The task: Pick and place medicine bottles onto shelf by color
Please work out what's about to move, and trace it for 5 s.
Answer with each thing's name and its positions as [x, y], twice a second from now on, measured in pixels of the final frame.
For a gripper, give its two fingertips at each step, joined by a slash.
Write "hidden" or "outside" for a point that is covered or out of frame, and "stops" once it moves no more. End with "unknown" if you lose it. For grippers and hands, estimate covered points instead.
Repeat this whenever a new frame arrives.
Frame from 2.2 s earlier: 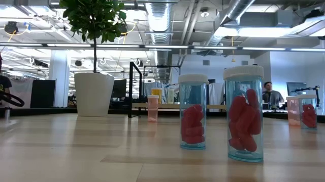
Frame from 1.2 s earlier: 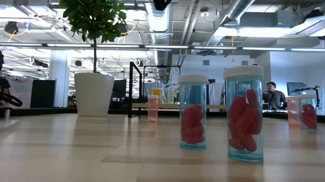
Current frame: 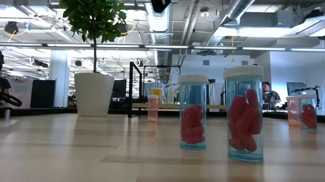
pink medicine bottle: hidden hidden hidden hidden [199, 51] [192, 75] [187, 94] [188, 94] stops
robot's right gripper: outside outside outside [208, 12]/[210, 18] [195, 50]/[198, 52] [188, 86]/[191, 86] [180, 92]/[183, 92] [185, 93]/[187, 93] [186, 93]/[189, 93] [186, 93]/[189, 93] [192, 87]/[194, 88]

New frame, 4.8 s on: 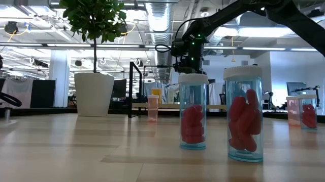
robot's right gripper: [190, 94]/[192, 93] [200, 83]/[202, 84] [191, 96]/[194, 96] [186, 93]/[188, 93] [184, 92]/[187, 92] [187, 96]/[189, 95] [186, 96]/[188, 95] [187, 94]/[191, 94] [202, 86]/[206, 87] [217, 84]/[220, 85] [227, 57]/[230, 61]

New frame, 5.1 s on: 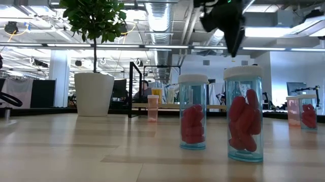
blue bottle with red pills: [308, 112] [308, 112] [307, 112] [307, 112] [304, 112] [303, 112] [301, 112] [301, 112] [300, 108] hidden [219, 79]
robot's right gripper: [233, 54]/[237, 57] [293, 57]/[304, 56] [312, 68]/outside [310, 95]/outside [304, 109]/[321, 107] [285, 108]/[300, 107] [290, 108]/[300, 107] [294, 109]/[307, 107] [295, 104]/[302, 104] [236, 80]/[243, 83] [215, 73]/[221, 76]

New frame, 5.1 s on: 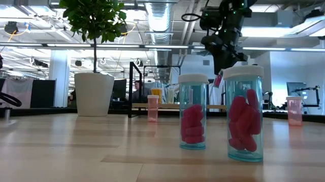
blue bottle with red pills: [219, 79] [215, 83] [213, 92] [211, 95] [209, 94] [207, 95] stops
robot's right gripper: [215, 75]/[221, 77] [211, 84]/[216, 85] [208, 91]/[211, 91] [208, 93]/[210, 93] [207, 94]/[210, 93] [206, 94]/[207, 93] [205, 94]/[206, 93] stops

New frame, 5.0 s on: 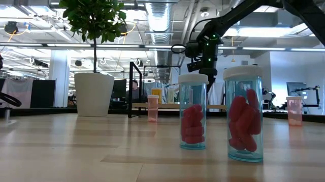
robot's left gripper: outside outside outside outside outside outside outside outside [56, 11]/outside outside outside
robot's right gripper: [205, 95]/[204, 94] [204, 95]/[204, 94] [204, 94]/[204, 94] [204, 94]/[204, 94] [203, 94]/[204, 94] [206, 84]/[207, 84] [218, 68]/[221, 70] [221, 23]/[226, 29] outside stops

